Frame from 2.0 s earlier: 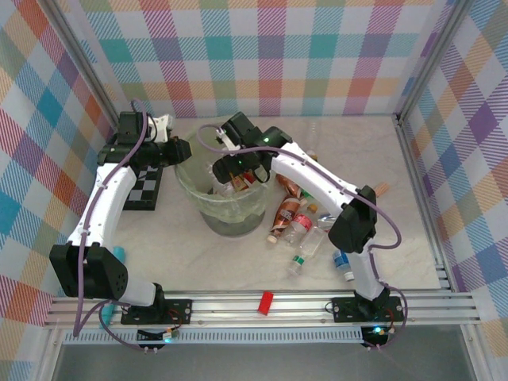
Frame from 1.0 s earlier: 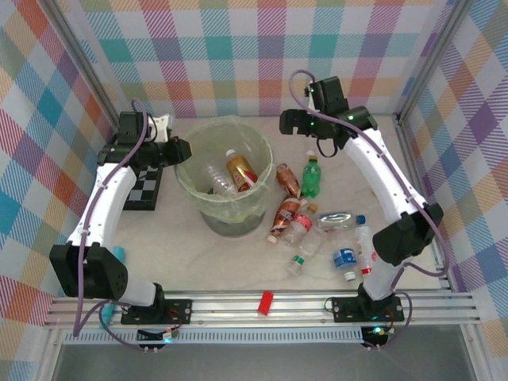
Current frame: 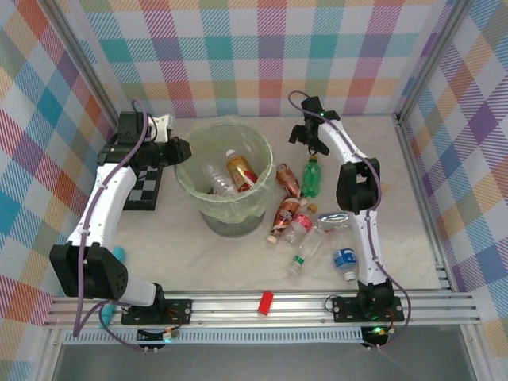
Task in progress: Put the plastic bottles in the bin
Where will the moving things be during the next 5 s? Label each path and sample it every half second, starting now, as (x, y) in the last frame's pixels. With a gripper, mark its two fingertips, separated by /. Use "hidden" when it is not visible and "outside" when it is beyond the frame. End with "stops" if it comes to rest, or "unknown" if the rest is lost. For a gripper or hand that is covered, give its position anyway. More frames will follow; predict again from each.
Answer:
clear unlabelled bottle: (313, 138) (313, 138) (314, 135) (314, 121) (289, 116) (264, 110) (233, 148) (222, 166) (223, 172) (225, 178) (225, 179)
robot's right gripper: (298, 142)/(320, 150) (301, 144)/(321, 153) (306, 144)/(317, 150) (313, 123)/(325, 127) (314, 110)/(327, 114) (263, 127)/(276, 126) (225, 167)/(237, 162) (225, 187)/(246, 178) (222, 172)/(241, 163) (275, 145)/(302, 140) (349, 194)/(376, 207)

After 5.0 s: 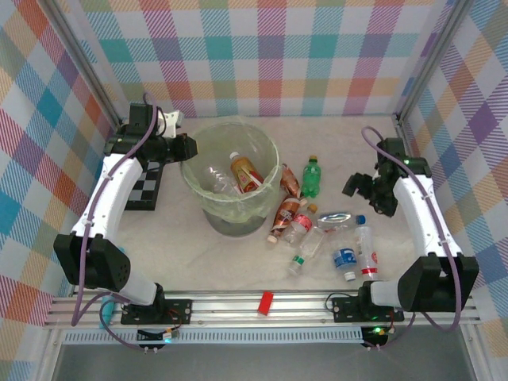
clear bottle with red cap: (366, 254) (366, 254) (367, 256) (367, 259) (367, 262) (364, 261) (367, 245) (378, 208) (373, 164) (297, 142) (244, 161)
blue-label bottle with white cap: (343, 253) (343, 253) (343, 253) (343, 253) (343, 253) (340, 253) (334, 252) (335, 253) (339, 256) (348, 262) (354, 266)
robot's right gripper: (349, 195)/(376, 208) (353, 226)/(377, 244) (352, 234)/(375, 252) (361, 231)/(378, 248) (367, 226)/(384, 250) (361, 237)/(373, 256) (375, 217)/(383, 230) (394, 188)/(401, 201) (395, 131)/(402, 144) (282, 92)/(291, 99) (227, 144)/(238, 147)

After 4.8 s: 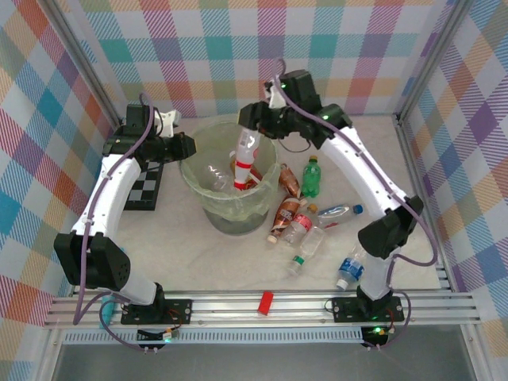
clear bottle with red cap: (248, 154) (237, 171) (232, 171) (229, 174) stops
blue-label bottle with white cap: (353, 265) (354, 267) (352, 265) (350, 265) (352, 266) (352, 264) (352, 264) (348, 260) (344, 256) (347, 225) (338, 175)
robot's right gripper: (239, 121)/(249, 126) (223, 157)/(239, 159) (223, 139)/(249, 137) (218, 166)/(233, 164) (232, 149)/(249, 147) (334, 209)/(358, 217) (341, 256)/(370, 272) (334, 253)/(358, 271) (336, 249)/(351, 262) (339, 220)/(353, 232) (343, 160)/(359, 168)

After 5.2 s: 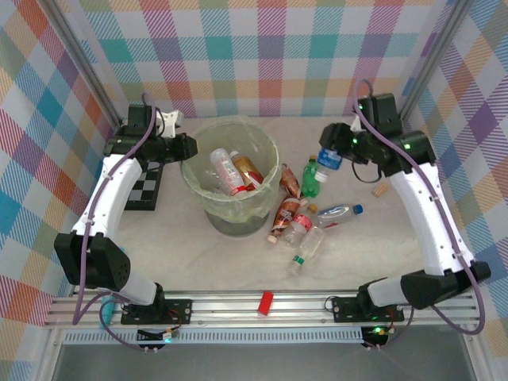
clear unlabelled bottle: (223, 181) (223, 181) (223, 182) (221, 188) stops
blue-label bottle with white cap: (331, 154) (263, 122) (238, 161) (250, 179) (255, 178) stops
robot's right gripper: (325, 139)/(341, 146) (254, 112)/(270, 115) (227, 156)/(242, 155) (227, 167)/(256, 162) (235, 152)/(258, 147) (239, 170)/(255, 167) (240, 143)/(270, 138) (310, 154)/(338, 167) (339, 190)/(355, 214) (339, 195)/(350, 220) (334, 202)/(344, 225)

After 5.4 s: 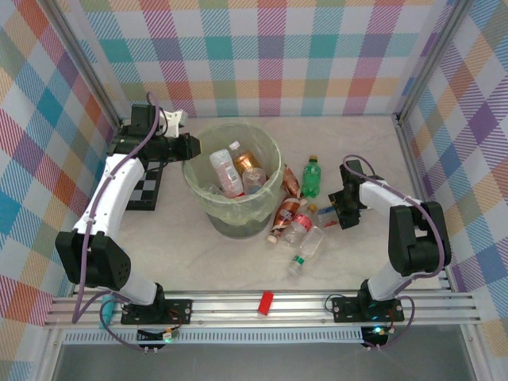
clear bottle with blue cap: (339, 214) (335, 181) (330, 147) (283, 121) (242, 151) (247, 156) (248, 163) (249, 170) (249, 177) stops
robot's right gripper: (335, 206)/(342, 223) (346, 196)/(352, 209) (346, 149)/(355, 161) (271, 115)/(283, 120) (231, 147)/(245, 146) (236, 148)/(254, 145) (234, 139)/(255, 135) (240, 153)/(248, 150) (238, 155)/(248, 152) (241, 162)/(249, 160) (234, 144)/(247, 142)

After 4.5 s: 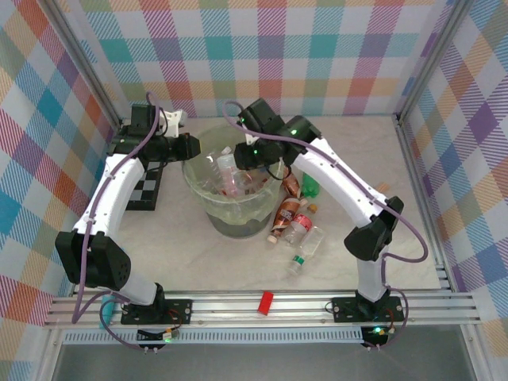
clear bottle with green neck band: (307, 249) (307, 249) (307, 249) (307, 249) (308, 251) (312, 252) (319, 249) (312, 198) (303, 136) (278, 141) (256, 155)
cola bottle with yellow cap: (299, 225) (299, 225) (299, 225) (299, 226) (300, 227) (303, 229) (305, 232) stops
robot's right gripper: (240, 161)/(249, 159) (234, 144)/(247, 142) (292, 152)/(310, 153) (307, 227)/(333, 239) (295, 242)/(321, 258) (301, 252)/(324, 267) (310, 249)/(324, 259) (314, 198)/(329, 208) (297, 135)/(313, 142) (240, 133)/(256, 135) (241, 157)/(265, 156)

